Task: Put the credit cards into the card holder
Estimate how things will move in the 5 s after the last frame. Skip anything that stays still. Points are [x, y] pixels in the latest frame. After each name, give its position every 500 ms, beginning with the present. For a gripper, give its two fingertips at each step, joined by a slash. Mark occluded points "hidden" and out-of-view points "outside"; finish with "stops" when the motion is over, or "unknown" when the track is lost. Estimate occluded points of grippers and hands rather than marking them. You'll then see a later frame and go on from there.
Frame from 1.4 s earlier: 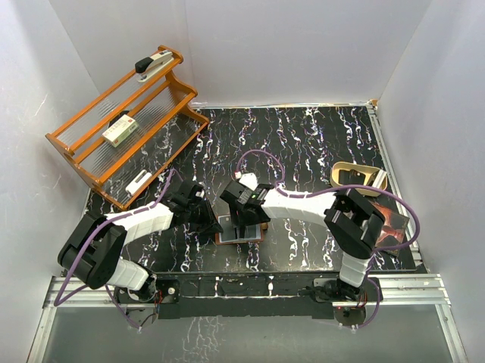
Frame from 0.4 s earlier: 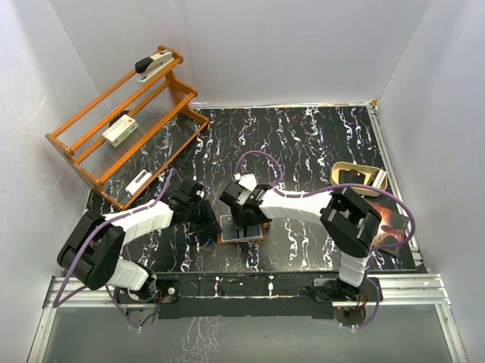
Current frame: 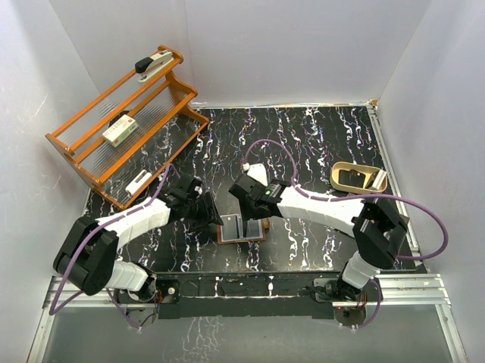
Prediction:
robot's left gripper: [210, 228]/[222, 223] [212, 229]/[225, 224] [222, 225]/[232, 218] [214, 221]/[228, 214] [212, 226]/[229, 219] [217, 225]/[231, 215] [232, 221]/[240, 212] [235, 222]/[246, 213] [241, 215]/[244, 213] [239, 222]/[246, 218] [239, 220]/[241, 219]
robot's right gripper: [250, 214]/[266, 211] [267, 222]/[276, 220] [267, 224]/[271, 224] [266, 224]/[270, 224] [262, 225]/[265, 225] [261, 225]/[265, 225] [256, 226]/[260, 225] [258, 225]/[265, 224] [261, 222]/[268, 222] [260, 224]/[268, 224] [256, 222]/[263, 223]

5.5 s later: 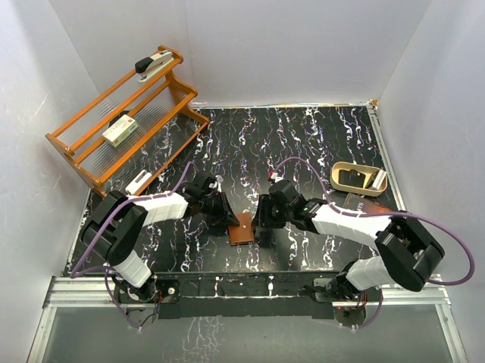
robot's right gripper: [252, 224]/[261, 224] [247, 223]/[255, 223] [244, 221]/[253, 221] [243, 222]/[251, 222] [245, 223]/[251, 224] [245, 226]/[249, 227] stops

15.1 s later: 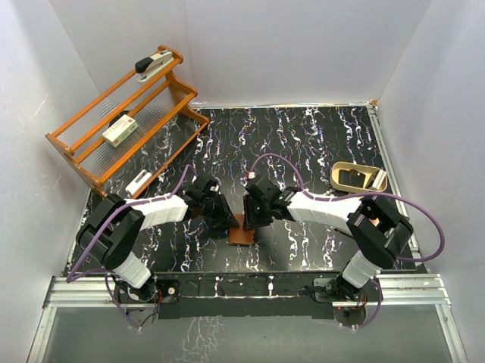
robot's right gripper: [244, 227]/[250, 226] [241, 227]/[246, 226] [244, 227]/[247, 226] [243, 227]/[246, 227] [242, 229]/[244, 229] [240, 230]/[244, 230] [240, 231]/[244, 230] [240, 226]/[247, 224] [234, 221]/[243, 219] [237, 226]/[246, 224] [238, 226]/[246, 225]

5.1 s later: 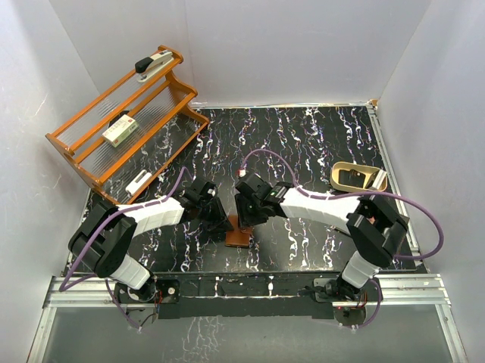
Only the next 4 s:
robot's left gripper: [231, 229]/[233, 228] [231, 229]/[233, 228] [231, 229]/[233, 228] [231, 229]/[233, 228] [231, 229]/[233, 228] [231, 229]/[233, 228] [231, 229]/[233, 228] [217, 216]/[227, 211] [183, 186]/[209, 177]
robot's right gripper: [240, 225]/[248, 224] [245, 228]/[249, 228] [243, 228]/[246, 228] [242, 229]/[245, 229] [241, 229]/[244, 229] [242, 230]/[244, 229] [242, 231]/[244, 231] [243, 226]/[247, 225] [234, 190]/[258, 187]

